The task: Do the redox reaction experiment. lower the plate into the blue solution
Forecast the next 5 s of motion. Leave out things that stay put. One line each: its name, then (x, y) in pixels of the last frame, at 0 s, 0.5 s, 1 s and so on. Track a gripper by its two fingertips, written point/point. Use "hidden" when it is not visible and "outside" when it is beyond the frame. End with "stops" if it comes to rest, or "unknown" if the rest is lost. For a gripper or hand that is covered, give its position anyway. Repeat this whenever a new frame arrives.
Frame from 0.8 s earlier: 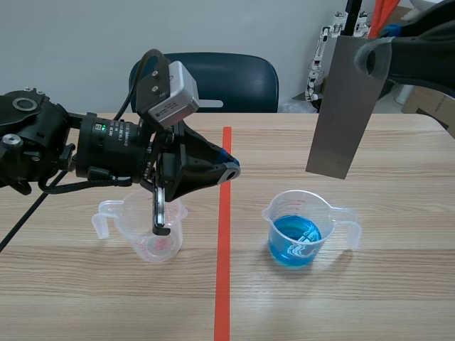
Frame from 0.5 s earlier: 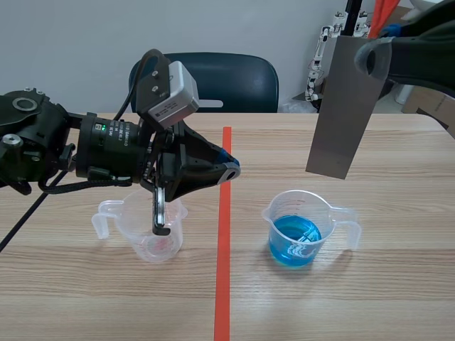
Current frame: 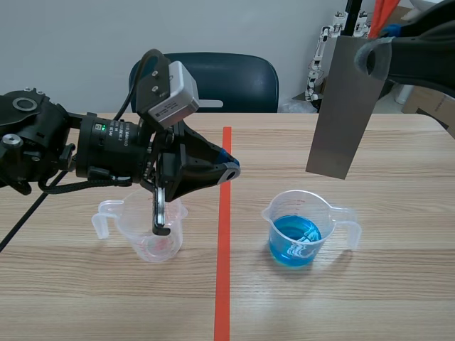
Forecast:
gray metal plate with red tab: (347, 102) (347, 107) (343, 115) (338, 123) (322, 140) (305, 161) (301, 177) (297, 193) (294, 204) (293, 213) (292, 216)
robot's left gripper: (235, 171)/(235, 171) (222, 167)/(222, 167) (100, 170)/(100, 170) (54, 246)/(54, 246) (36, 317)/(36, 319) (28, 287)/outside (67, 304)/outside (68, 305)/outside (68, 316)/outside stops
robot's right gripper: (370, 49)/(370, 49) (369, 54)/(369, 53) (369, 54)/(369, 53) (361, 68)/(361, 67) (330, 104)/(330, 104) (309, 123)/(310, 122) (306, 146)/(307, 145) (295, 162)/(295, 161) (300, 182)/(300, 181) (299, 192)/(299, 192) (298, 194)/(299, 193)

